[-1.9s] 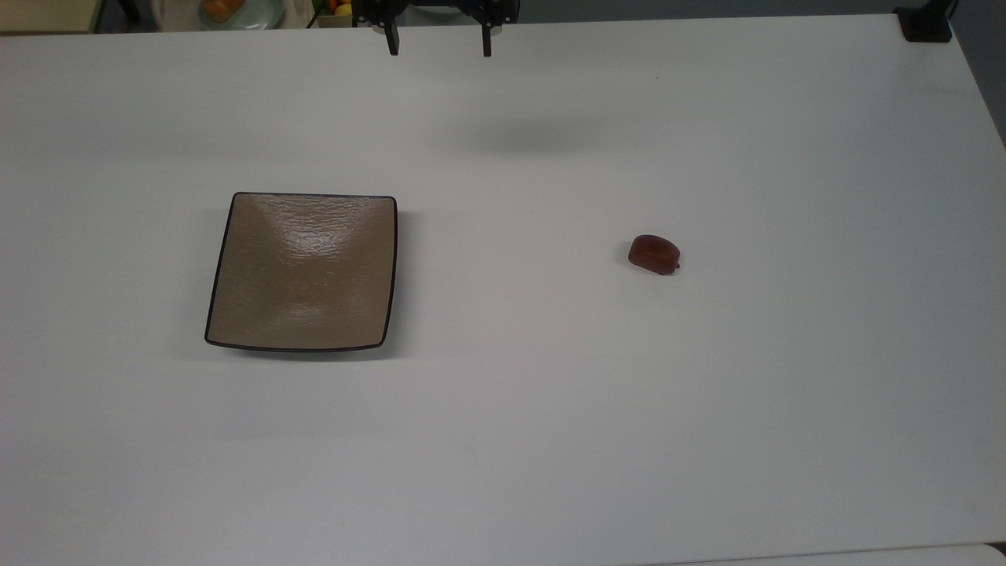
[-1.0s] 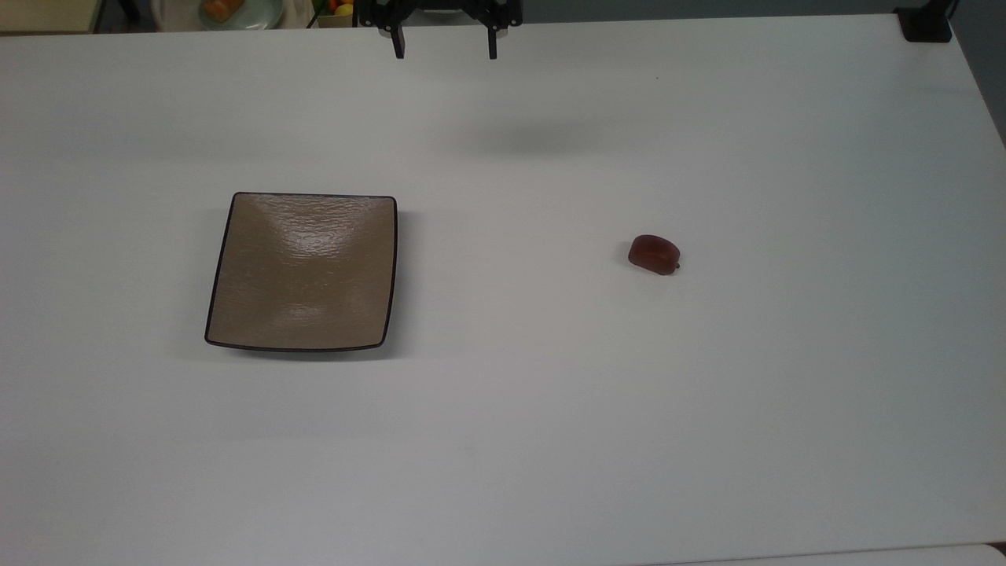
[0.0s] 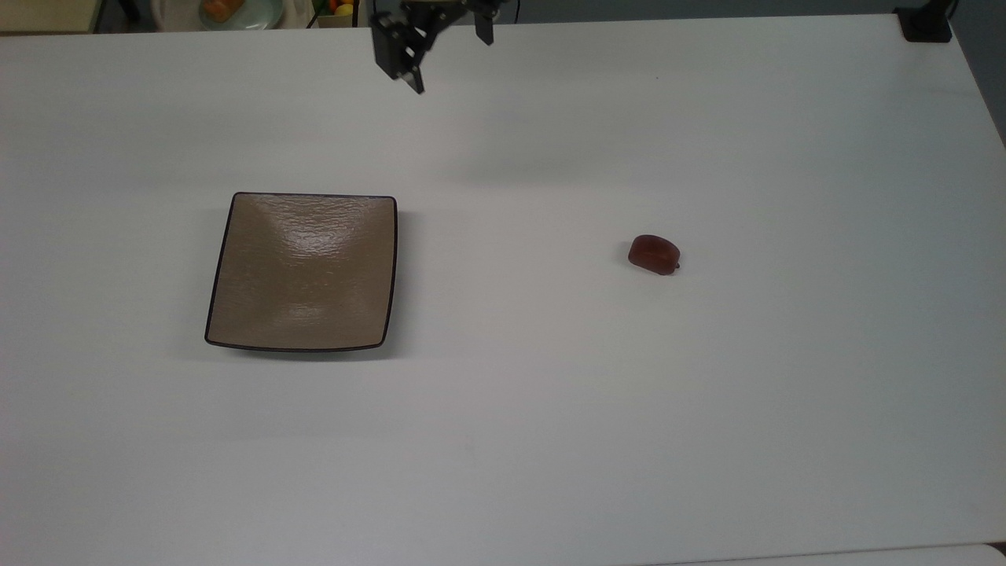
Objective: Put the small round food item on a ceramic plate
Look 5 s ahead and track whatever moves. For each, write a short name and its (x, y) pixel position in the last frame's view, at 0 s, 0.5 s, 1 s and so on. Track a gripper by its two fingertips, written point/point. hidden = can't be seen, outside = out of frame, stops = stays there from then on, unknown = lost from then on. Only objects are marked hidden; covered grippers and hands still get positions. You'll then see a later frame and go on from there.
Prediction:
small reddish-brown sausage: (654, 255) (654, 255) (654, 255) (654, 255) (654, 255) (654, 255) (654, 255) (651, 259) (647, 255) (619, 210) (549, 137)
gripper: (421, 89)/(483, 48) (476, 136)/(529, 90) (537, 175)/(581, 128) (611, 215)/(640, 177) (638, 247)/(660, 217) (653, 269)/(674, 240) (653, 276)/(671, 248) (653, 274)/(662, 259) (652, 268)/(658, 260) (621, 215)/(626, 209) (549, 136)/(555, 131)

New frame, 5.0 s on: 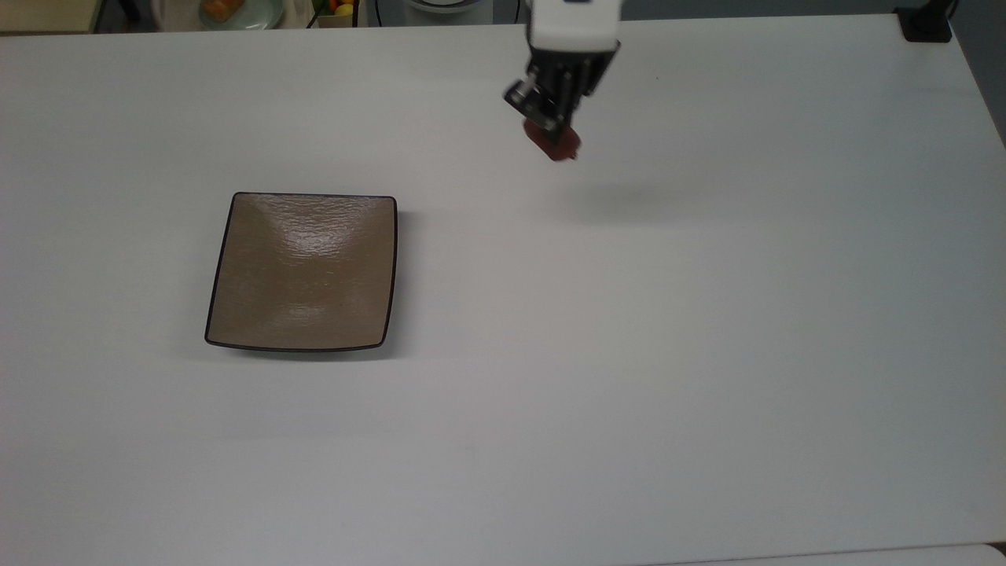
small reddish-brown sausage: (552, 137) (475, 135) (410, 188) (365, 253) (325, 283) (318, 297) (325, 292) stops
gripper: (551, 137)/(557, 133) (459, 130)/(467, 127) (390, 177)/(398, 175) (357, 254)/(364, 253) (314, 286)/(321, 285) (307, 302)/(317, 302) (269, 296)/(334, 292) (249, 217)/(331, 212) (264, 15)/(350, 19) (351, 14)/(437, 8) (368, 50)/(453, 42)

